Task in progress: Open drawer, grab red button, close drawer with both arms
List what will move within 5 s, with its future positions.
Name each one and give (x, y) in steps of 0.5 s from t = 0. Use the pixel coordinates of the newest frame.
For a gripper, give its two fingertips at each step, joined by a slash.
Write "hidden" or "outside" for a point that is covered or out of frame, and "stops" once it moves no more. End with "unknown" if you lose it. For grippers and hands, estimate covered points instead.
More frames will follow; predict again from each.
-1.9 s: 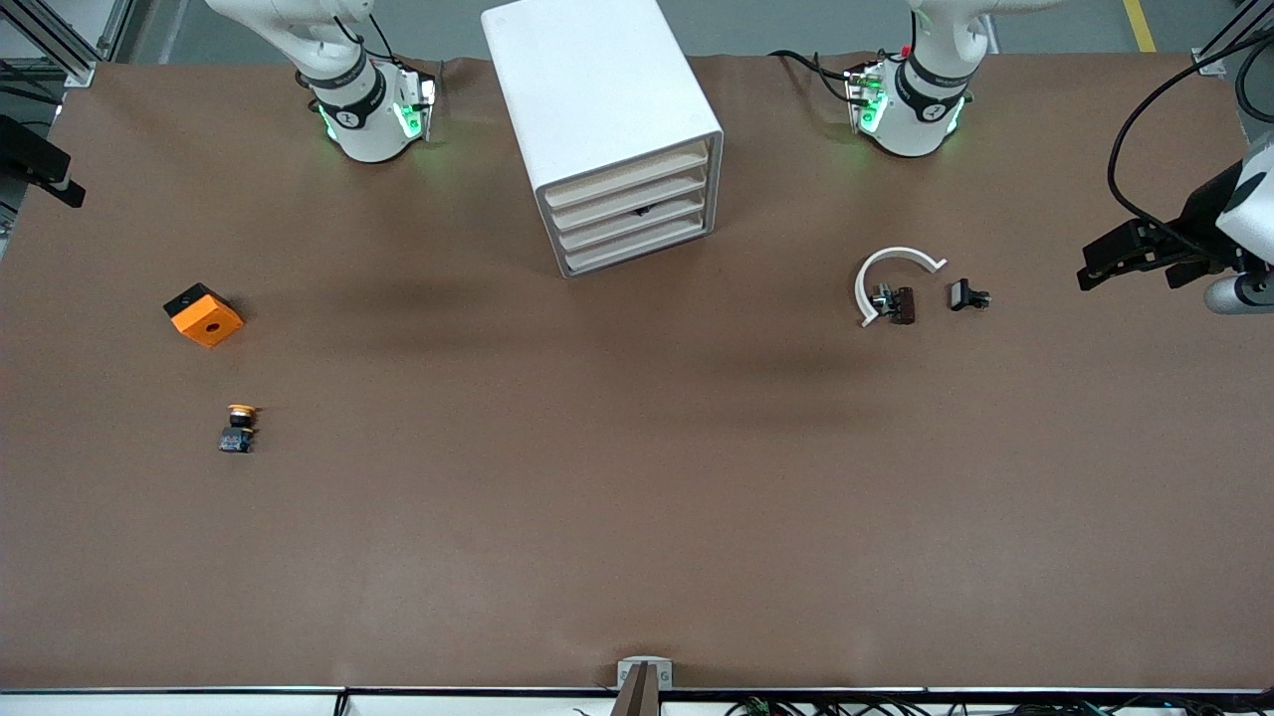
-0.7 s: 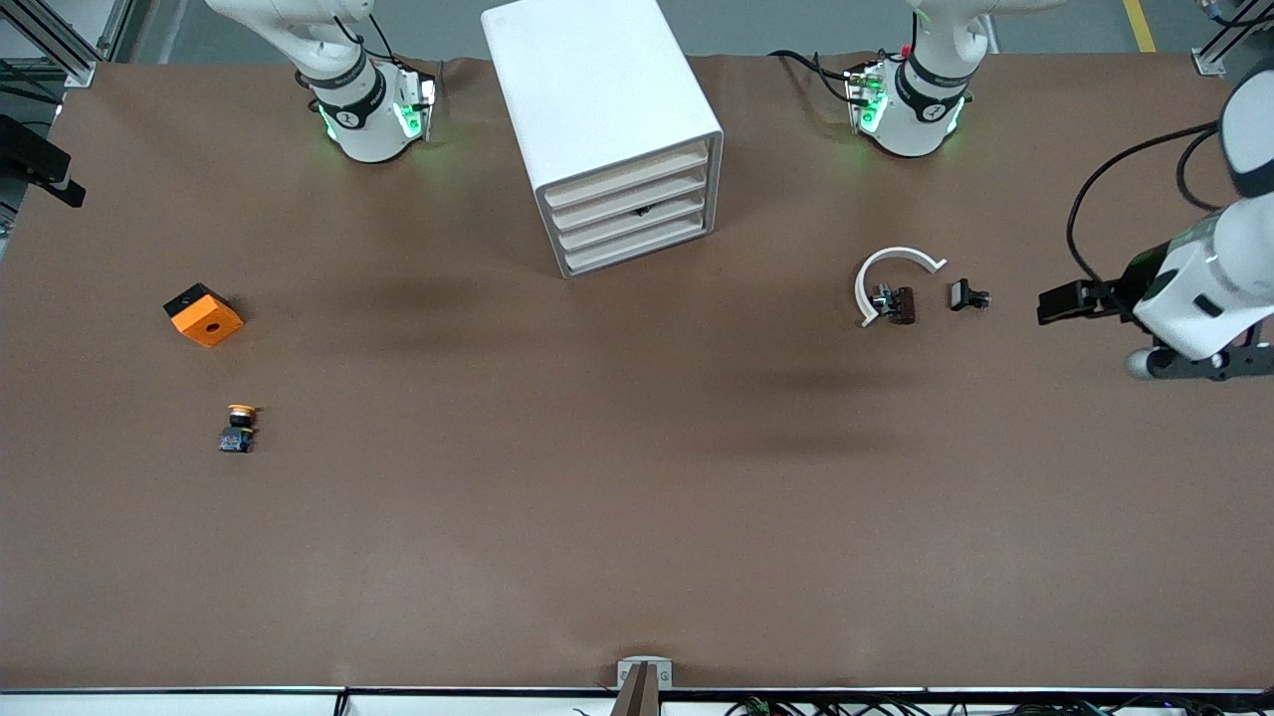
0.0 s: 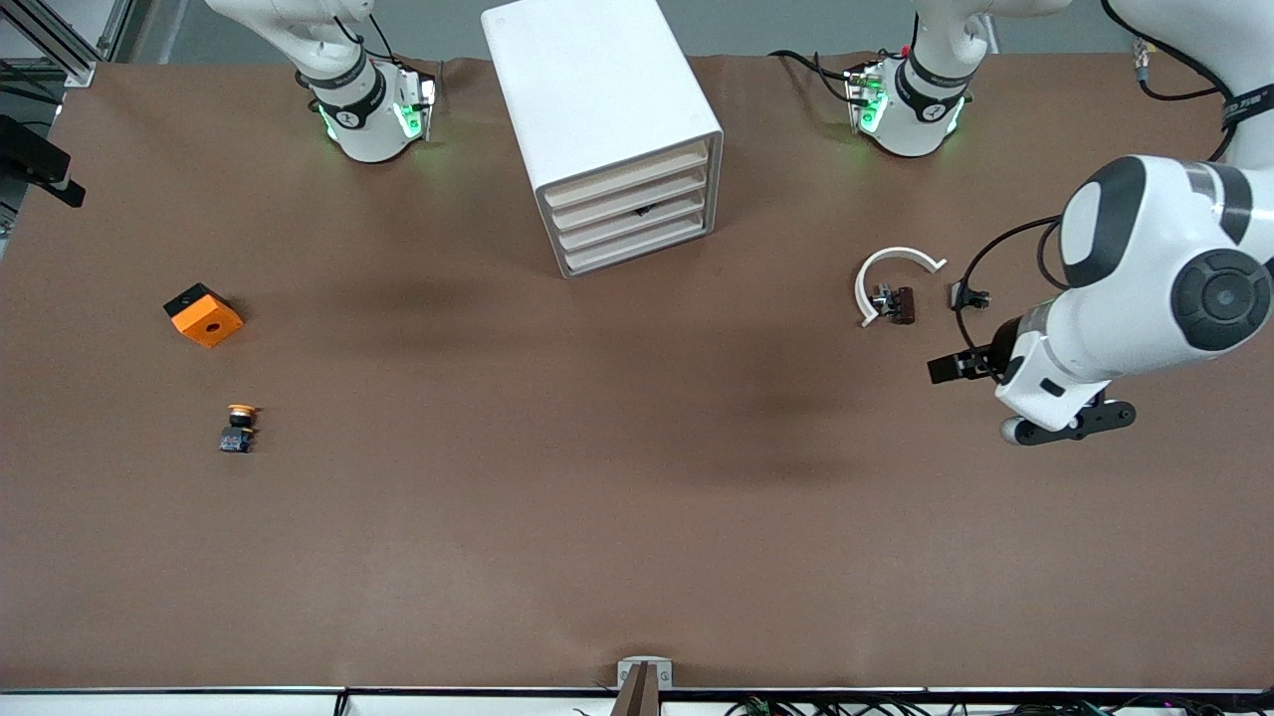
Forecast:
robot's left gripper: (935, 374)/(1000, 360) (876, 374)/(932, 346) (838, 381)/(872, 328) (788, 390)/(798, 328) (751, 325)/(764, 277) (718, 277)/(728, 235) (708, 252)/(710, 232) (704, 222)/(705, 205) (693, 202)/(694, 186) (691, 186)/(692, 171) (680, 168)/(680, 161)
robot's right gripper: outside/(80, 200) outside/(78, 198) outside/(70, 201) (16, 261)/(98, 263) (54, 309)/(128, 311) (51, 307)/(127, 310) (91, 296)/(160, 312) (145, 290)/(206, 319) (218, 279)/(271, 320) (292, 268)/(338, 316) (356, 271)/(397, 325)

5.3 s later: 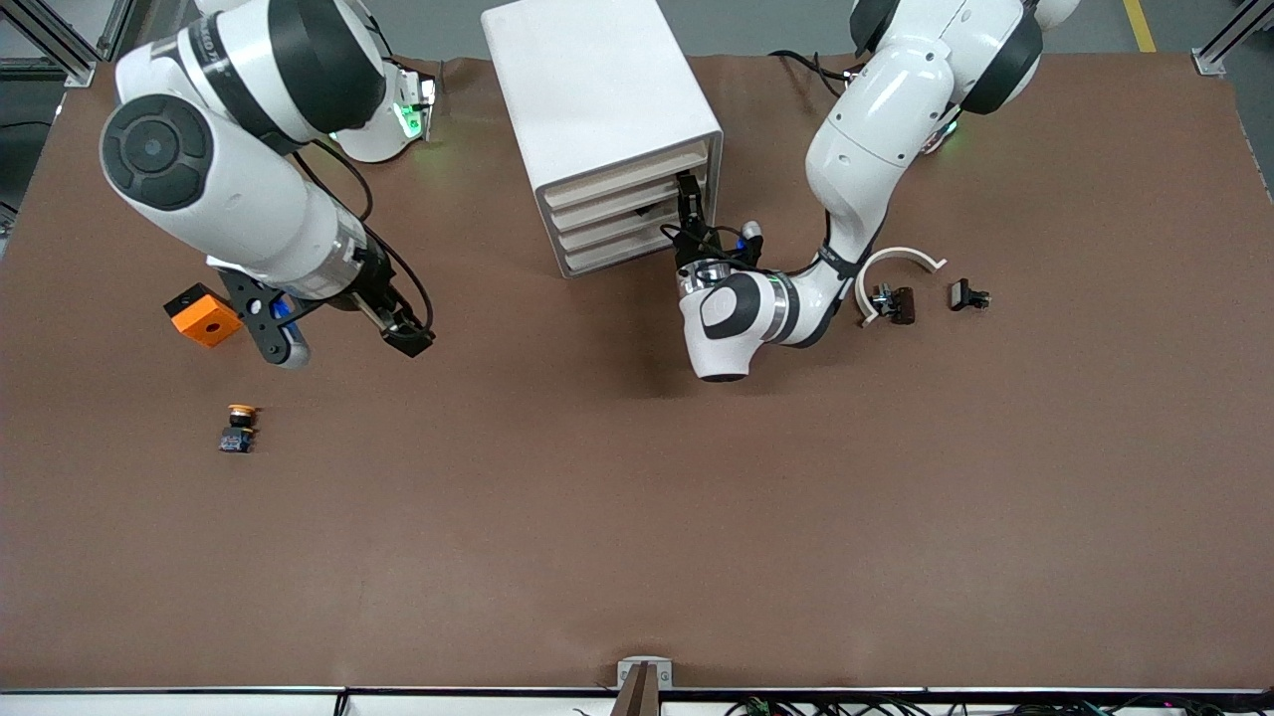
white drawer: (611, 153) (618, 170) (625, 187) (637, 213) (647, 236) stops
red button with black base: hidden hidden (663, 197) (676, 222) (685, 246) stops
robot's left gripper: (680, 169)/(680, 166) (685, 177)/(685, 175) (697, 209)/(697, 206) (710, 235)/(710, 232) (721, 261)/(722, 258) (722, 267)/(724, 261) (723, 282)/(728, 254) (729, 297)/(735, 262) (739, 319)/(750, 279) (755, 350)/(774, 302) (763, 394)/(782, 340)
robot's right gripper: (391, 279)/(428, 338) (454, 287)/(485, 348) (461, 294)/(490, 355) (480, 293)/(508, 354) (561, 288)/(590, 344) (627, 265)/(661, 314) (662, 227)/(702, 269) (659, 231)/(701, 270) (662, 243)/(704, 278) (660, 246)/(704, 278) (674, 259)/(695, 273)

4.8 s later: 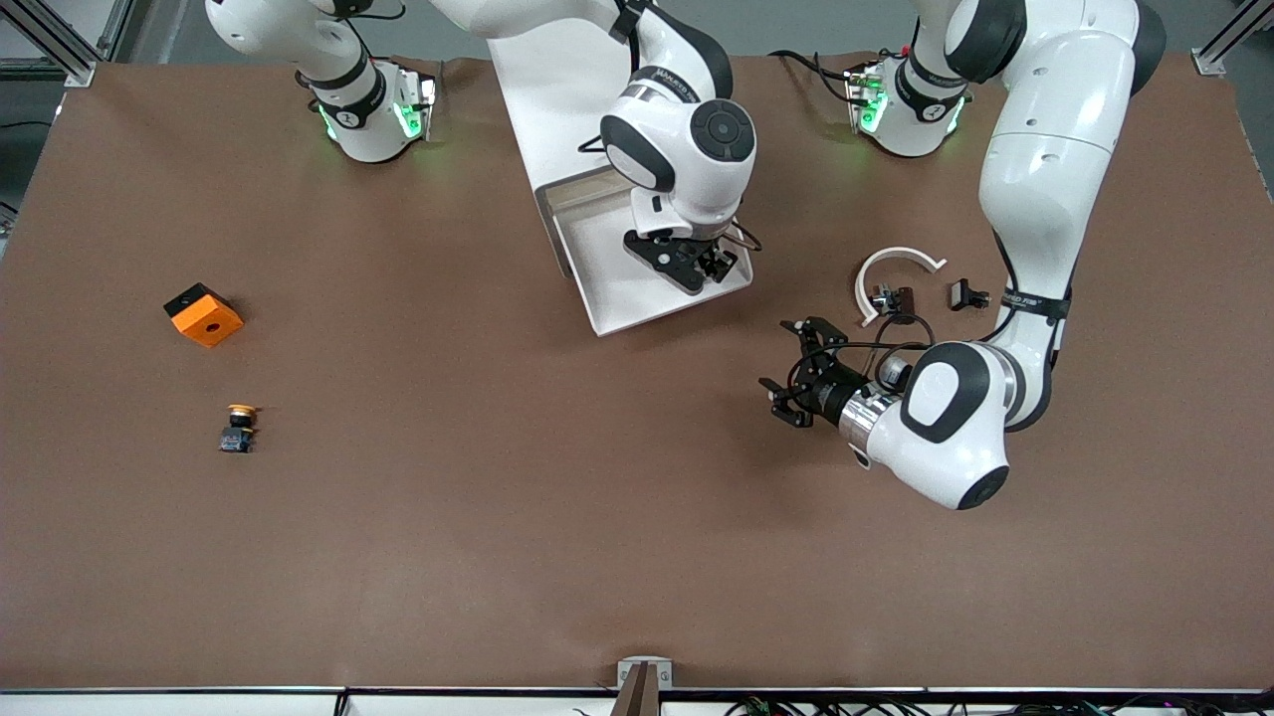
red button with black base: (689, 253) (689, 253) hidden (577, 314) (436, 356) (327, 403) (294, 426) (287, 438) stops
robot's left gripper: (763, 377)/(782, 324) (754, 398)/(781, 346) (754, 416)/(794, 376) (750, 446)/(798, 414) (705, 423)/(759, 399) (682, 407)/(737, 385) (665, 399)/(719, 380) (649, 361)/(704, 346) (641, 324)/(695, 311) (641, 320)/(695, 308) (672, 348)/(725, 330)
robot's right gripper: (665, 252)/(701, 277) (672, 262)/(692, 276) (644, 279)/(665, 294) (545, 320)/(571, 334) (412, 365)/(439, 375) (308, 420)/(334, 424) (258, 434)/(282, 436) (266, 454)/(288, 455) (272, 454)/(295, 455) (270, 447)/(291, 449) (276, 444)/(297, 446)

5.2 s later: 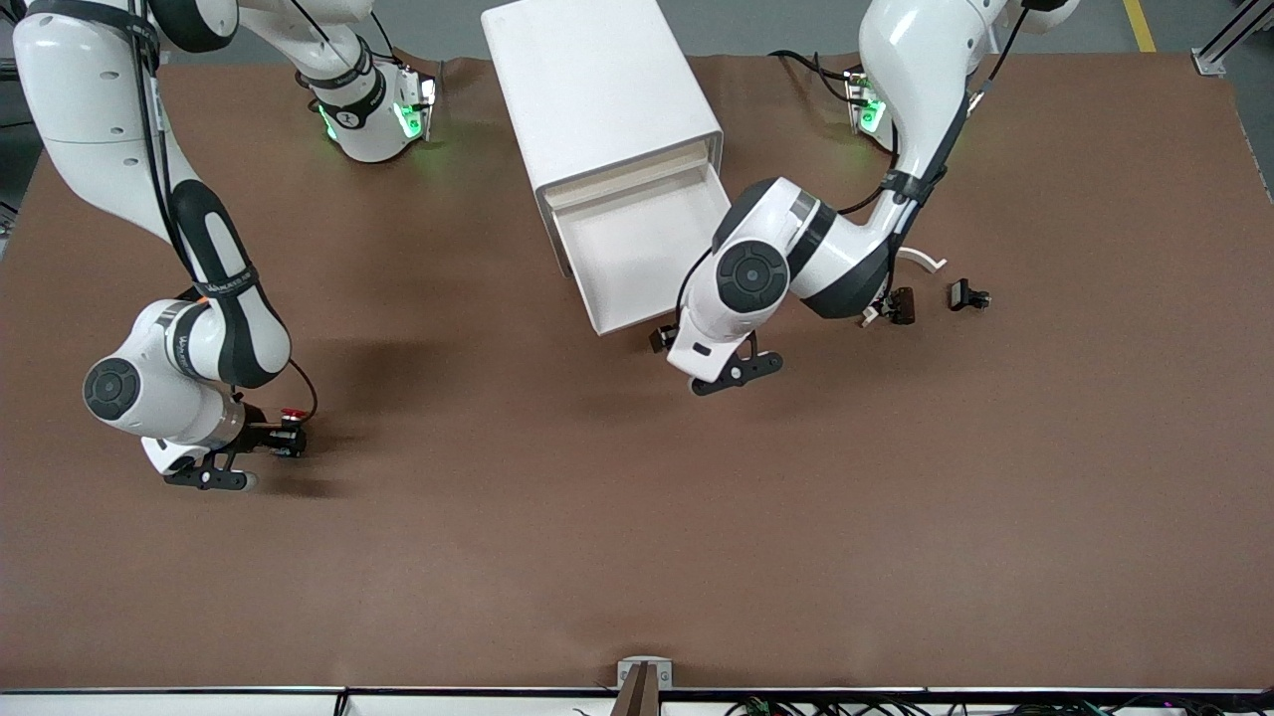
white drawer: (651, 243) (645, 233) (635, 211) (626, 188) (618, 168) (612, 155) stops
robot's left gripper: (669, 343)/(722, 325) (643, 313)/(697, 299) (630, 293)/(682, 277) (619, 266)/(669, 248) (611, 247)/(660, 228) (605, 229)/(653, 208) (605, 227)/(652, 205) (605, 228)/(651, 205) (611, 270)/(658, 244) (665, 341)/(716, 312) (787, 354)/(846, 337)
robot's right gripper: (276, 443)/(297, 445) (277, 439)/(299, 441) (281, 434)/(303, 435) (263, 434)/(300, 437) (229, 442)/(281, 446) (207, 443)/(262, 447) (134, 396)/(196, 400) (44, 334)/(112, 340) (61, 336)/(129, 340) (21, 335)/(101, 338) (19, 299)/(96, 302)

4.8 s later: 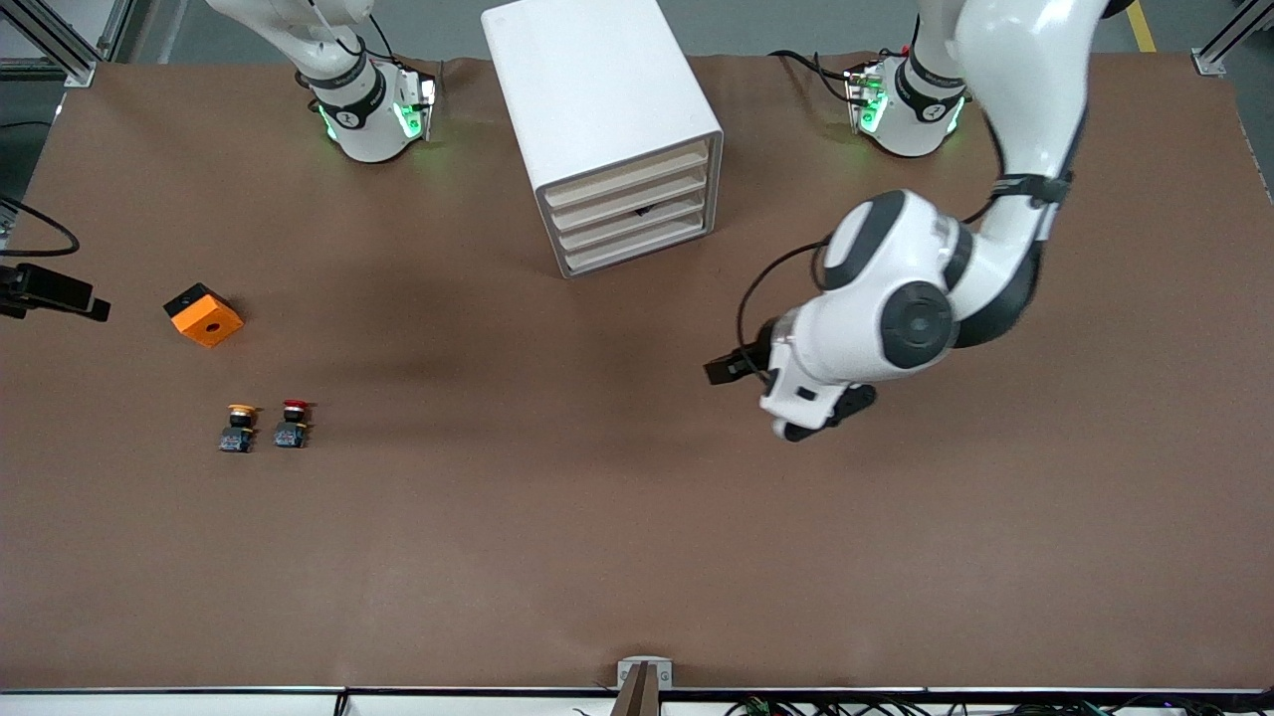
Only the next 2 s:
robot's left gripper: (713, 366)/(767, 341) (913, 322)/(977, 312) (1020, 281)/(1087, 281) (1069, 260)/(1146, 264) (1109, 268)/(1192, 270)
robot's right gripper: (26, 312)/(103, 315) outside/(53, 268) outside/(72, 243) (3, 213)/(89, 211) outside/(84, 174)

